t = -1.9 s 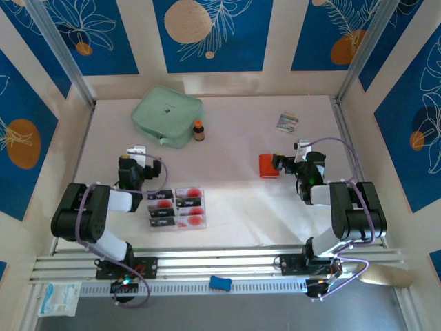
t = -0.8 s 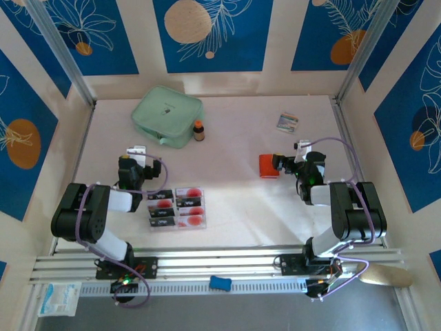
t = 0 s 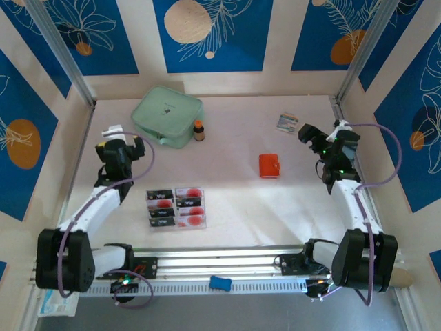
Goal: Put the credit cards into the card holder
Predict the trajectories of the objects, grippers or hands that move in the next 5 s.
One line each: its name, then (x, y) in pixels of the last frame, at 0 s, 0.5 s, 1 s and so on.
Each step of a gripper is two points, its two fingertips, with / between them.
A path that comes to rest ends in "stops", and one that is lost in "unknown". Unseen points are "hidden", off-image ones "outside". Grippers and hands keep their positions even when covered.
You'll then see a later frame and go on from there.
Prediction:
clear card stand with credit cards: (176, 208) (176, 208) (176, 208) (176, 208) (176, 208) (187, 196) (201, 181) (211, 170) (212, 170) (212, 169) (221, 160)
robot's left gripper: (107, 144)/(133, 138) (119, 181)/(140, 166) (132, 202)/(151, 186) (138, 200)/(155, 184) (142, 202)/(158, 185) (150, 195)/(166, 179) (171, 177)/(190, 165) (183, 168)/(202, 158) (159, 161)/(180, 150) (144, 166)/(165, 154) (144, 172)/(164, 159)
robot's right gripper: (305, 128)/(324, 139) (239, 175)/(258, 174) (217, 224)/(237, 212) (202, 226)/(222, 212) (204, 223)/(223, 211) (208, 210)/(229, 200) (225, 188)/(247, 183) (233, 177)/(255, 174) (202, 192)/(223, 186) (170, 206)/(189, 196) (175, 190)/(195, 183)

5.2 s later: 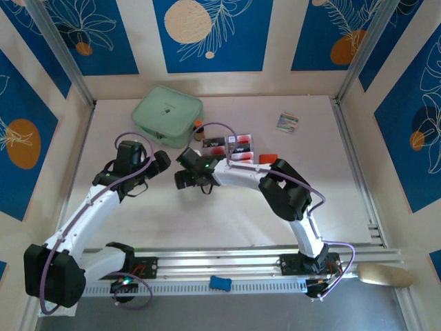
red card holder wallet: (269, 165) (270, 165) (270, 165) (270, 165) (270, 165) (271, 166) (270, 165) (246, 162) (208, 161) (198, 160) (196, 162)
robot's left gripper: (144, 172)/(164, 160) (145, 176)/(165, 163) (150, 176)/(169, 164) (154, 181)/(172, 168) (154, 181)/(172, 168) (155, 182)/(172, 169) (156, 183)/(173, 170) (170, 176)/(184, 163) (184, 164)/(194, 151) (189, 163)/(196, 153) (192, 157)/(192, 156)
robot's right gripper: (183, 181)/(203, 175) (198, 174)/(217, 170) (266, 168)/(281, 179) (277, 173)/(283, 182) (277, 174)/(283, 181) (278, 173)/(279, 175) (285, 169)/(285, 169) (248, 164)/(248, 164) (215, 163)/(216, 164) (209, 160)/(209, 160) (207, 163)/(210, 168)

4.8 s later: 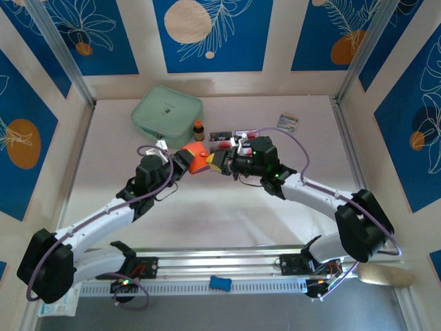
red card holder wallet: (196, 158) (196, 167) (198, 174) (197, 174) (197, 174) (197, 175) (198, 173) (198, 171) (201, 167) (204, 162) (206, 157)
robot's left gripper: (191, 157)/(193, 153) (192, 164)/(193, 163) (195, 170)/(196, 169) (196, 169)/(197, 169) (195, 170)/(196, 169) (195, 172)/(196, 171) (194, 167)/(195, 166) (195, 167)/(196, 166) (197, 163)/(198, 163) (200, 159)/(201, 159) (202, 153)/(203, 152)
robot's right gripper: (208, 160)/(208, 161) (221, 168)/(228, 173) (210, 172)/(221, 174) (203, 175)/(214, 176) (202, 175)/(213, 176) (205, 174)/(216, 175) (238, 178)/(248, 179) (216, 168)/(229, 172) (214, 163)/(221, 167) (217, 161)/(221, 165) (217, 157)/(219, 162)

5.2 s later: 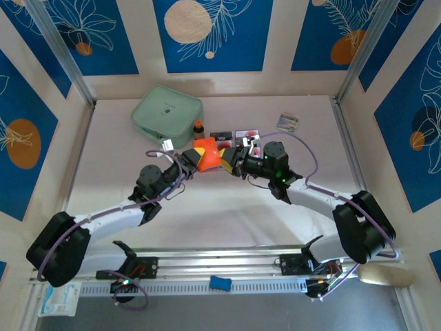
red card holder wallet: (207, 155) (208, 154) (209, 156) (214, 168) (219, 181) (220, 188) (214, 200) (209, 202) stops
robot's left gripper: (203, 151)/(203, 150) (205, 149)/(205, 148) (206, 152)/(206, 149) (196, 169)/(204, 158) (195, 165)/(217, 162) (190, 179)/(214, 181) (178, 192)/(202, 198) (172, 192)/(195, 200) (173, 186)/(196, 195) (171, 187)/(194, 196) (169, 190)/(192, 198)
robot's right gripper: (217, 155)/(219, 160) (217, 152)/(218, 155) (218, 156)/(218, 157) (224, 171)/(224, 172) (227, 180)/(227, 180) (227, 183)/(227, 183) (227, 195)/(227, 196) (227, 195)/(231, 199) (235, 188)/(238, 190) (222, 195)/(223, 195) (233, 198)/(233, 198)

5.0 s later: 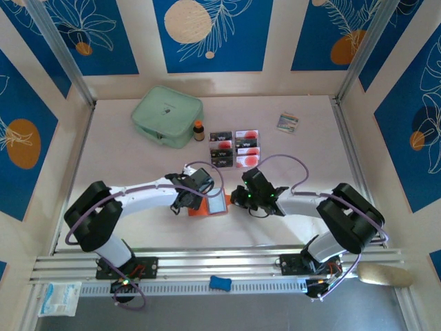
robot's left gripper: (169, 190)/(192, 198) (170, 190)/(193, 199) (197, 180)/(221, 180) (198, 204)/(220, 201) (192, 199)/(214, 200) (189, 200)/(211, 203) stops
robot's right gripper: (233, 198)/(233, 198) (232, 202)/(233, 202) (233, 204)/(233, 204) (233, 204)/(234, 204) (232, 202)/(232, 202) (222, 191)/(222, 191) (223, 193)/(223, 193) (220, 195)/(220, 196) (222, 193)/(223, 193) (221, 193)/(222, 193) (215, 195)/(215, 195)

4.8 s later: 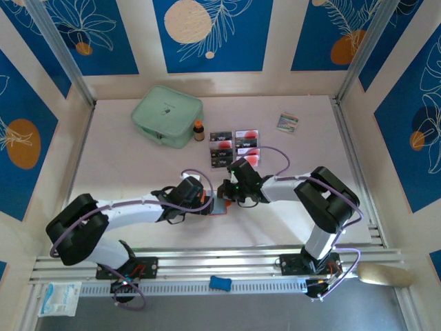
robot's left gripper: (186, 199)/(209, 203) (187, 200)/(207, 203) (189, 201)/(204, 204) (187, 200)/(206, 202) (183, 191)/(206, 194) (190, 185)/(213, 188) (196, 193)/(218, 193) (191, 202)/(213, 202) (191, 202)/(213, 203) (189, 202)/(211, 202) (187, 203)/(209, 203)
robot's right gripper: (219, 195)/(219, 195) (215, 195)/(215, 195) (215, 190)/(218, 191) (215, 195)/(217, 196) (217, 193)/(223, 194) (225, 202)/(228, 203) (230, 200)/(230, 200) (230, 198)/(232, 198) (227, 187)/(227, 188) (218, 193)/(218, 193) (219, 194)/(219, 194)

